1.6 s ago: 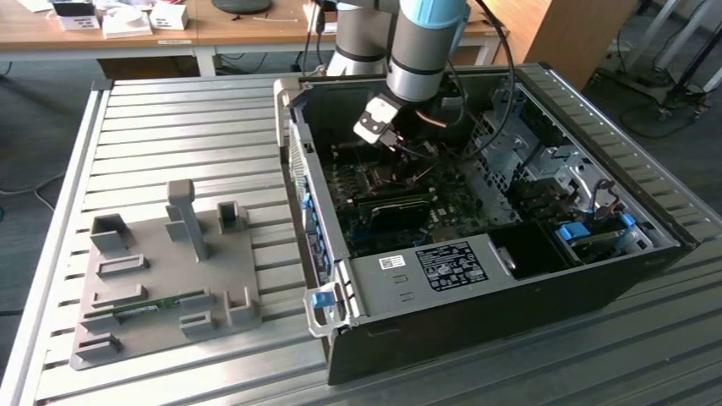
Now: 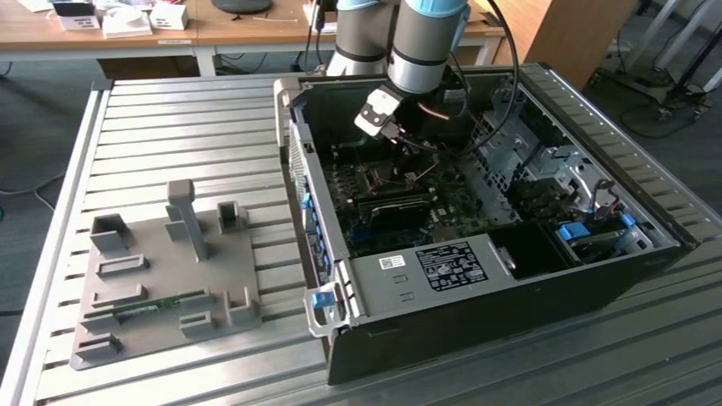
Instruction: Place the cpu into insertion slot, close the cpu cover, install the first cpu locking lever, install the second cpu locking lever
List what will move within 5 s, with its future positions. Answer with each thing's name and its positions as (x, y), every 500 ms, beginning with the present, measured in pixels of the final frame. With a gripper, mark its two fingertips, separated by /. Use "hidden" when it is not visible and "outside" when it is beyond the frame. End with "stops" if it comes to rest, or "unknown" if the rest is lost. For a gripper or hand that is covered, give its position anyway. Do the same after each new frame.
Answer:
gripper: (399, 178)/(390, 158) (397, 176)/(391, 161) (396, 173)/(392, 165) (394, 169)/(394, 169) stops

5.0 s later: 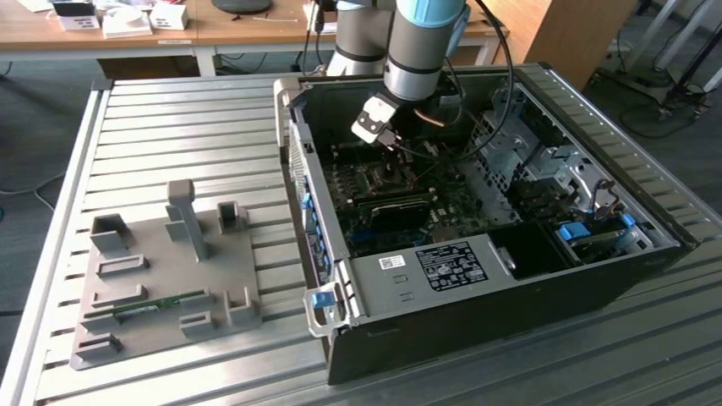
gripper: (391, 173)/(391, 173) (391, 173)/(391, 172) (392, 170)/(392, 170) (393, 166)/(393, 166) (394, 162)/(394, 161) (394, 160)/(394, 160) (394, 160)/(394, 160) (394, 158)/(394, 158) stops

